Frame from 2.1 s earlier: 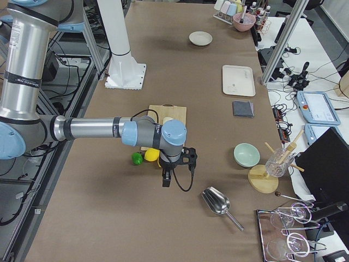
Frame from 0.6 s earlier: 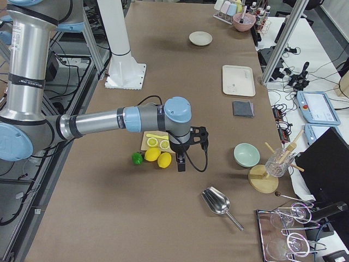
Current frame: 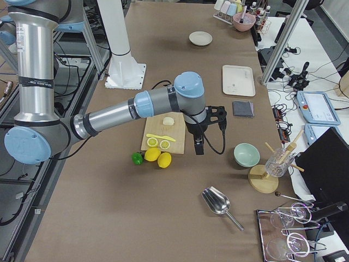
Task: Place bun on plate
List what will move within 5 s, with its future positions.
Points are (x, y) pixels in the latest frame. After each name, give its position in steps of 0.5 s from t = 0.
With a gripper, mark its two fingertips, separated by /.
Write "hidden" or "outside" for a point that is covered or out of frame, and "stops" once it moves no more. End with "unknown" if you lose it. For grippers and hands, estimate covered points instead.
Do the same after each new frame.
round cream plate: (201, 38) (201, 38) (201, 38) (201, 38) (201, 38) (201, 38) (201, 38) (205, 40) (204, 48) (196, 63) (193, 71)
robot's left gripper: outside outside (203, 7)/(201, 11) (201, 21)/(200, 24) (200, 28)/(199, 32) (199, 32)/(198, 35) (198, 34)/(198, 35) (203, 35)/(203, 35) (201, 44)/(201, 44) (193, 59)/(193, 59) (189, 67)/(189, 67)
robot's right gripper: (200, 136)/(201, 154) (198, 141)/(201, 160) (193, 142)/(196, 159) (192, 132)/(193, 148) (191, 129)/(192, 144) stops

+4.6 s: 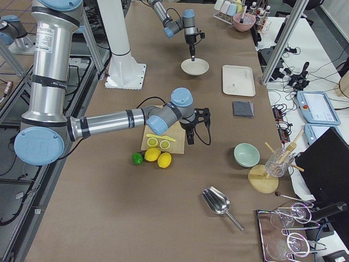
round cream plate: (195, 67) (192, 73) (190, 77) stops
pale bun: hidden hidden hidden hidden (168, 121) (168, 121) (168, 121) (172, 113) (178, 98) (185, 84) (191, 73)
robot's left gripper: (192, 62)/(192, 62) (188, 68)/(188, 68) (188, 63)/(189, 64) (199, 41)/(200, 44) (209, 15)/(208, 19) (209, 6)/(209, 10) stops
robot's right gripper: (191, 128)/(192, 143) (191, 128)/(192, 143) (191, 124)/(191, 139) (186, 115)/(185, 128) (178, 112)/(177, 124) (170, 115)/(169, 126) (167, 119)/(166, 127) (170, 115)/(170, 117) (180, 91)/(180, 92) (189, 74)/(188, 76) (189, 69)/(187, 76)

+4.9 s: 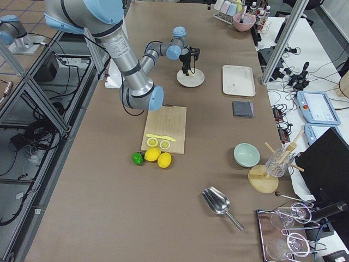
robot's left gripper: (208, 6)/(207, 10) (208, 5)/(207, 9) outside outside stops
robot's right gripper: (189, 70)/(187, 76) (190, 67)/(188, 75) (195, 67)/(193, 76) (205, 75)/(204, 85) (215, 91)/(215, 104) (207, 123)/(211, 138) (177, 159)/(179, 177) (166, 168)/(166, 187) stops

